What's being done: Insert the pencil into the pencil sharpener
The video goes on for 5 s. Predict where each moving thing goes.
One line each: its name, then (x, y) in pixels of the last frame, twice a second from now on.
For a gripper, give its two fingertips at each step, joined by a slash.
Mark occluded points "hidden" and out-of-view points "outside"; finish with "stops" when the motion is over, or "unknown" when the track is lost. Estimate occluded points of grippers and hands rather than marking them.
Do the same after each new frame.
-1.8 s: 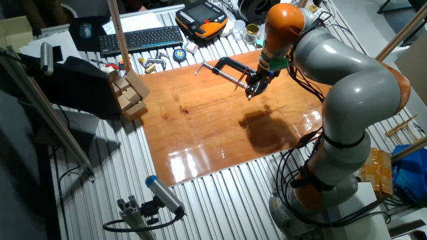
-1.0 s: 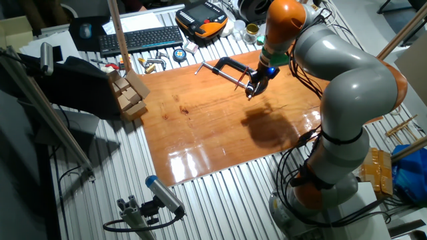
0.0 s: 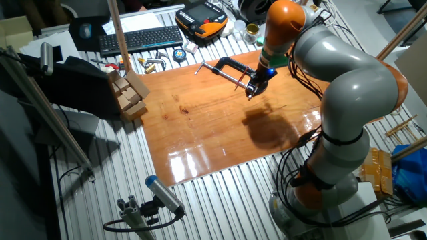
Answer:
gripper: (258, 86)/(258, 86) (256, 86)/(256, 86) (255, 84)/(255, 84) (255, 78)/(255, 78) (253, 78)/(253, 78) stops

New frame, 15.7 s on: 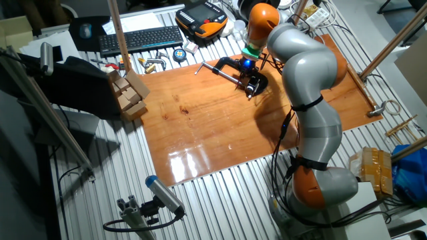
red pencil: (242, 79) (242, 78) (243, 77) (246, 74) (248, 71) (250, 71) (252, 71) (256, 69) stops
gripper: (239, 76)/(243, 78) (240, 77)/(242, 77) (241, 76)/(242, 76) (245, 72)/(246, 73) (247, 70)/(248, 71) (250, 69)/(251, 70) (252, 68)/(253, 68) stops

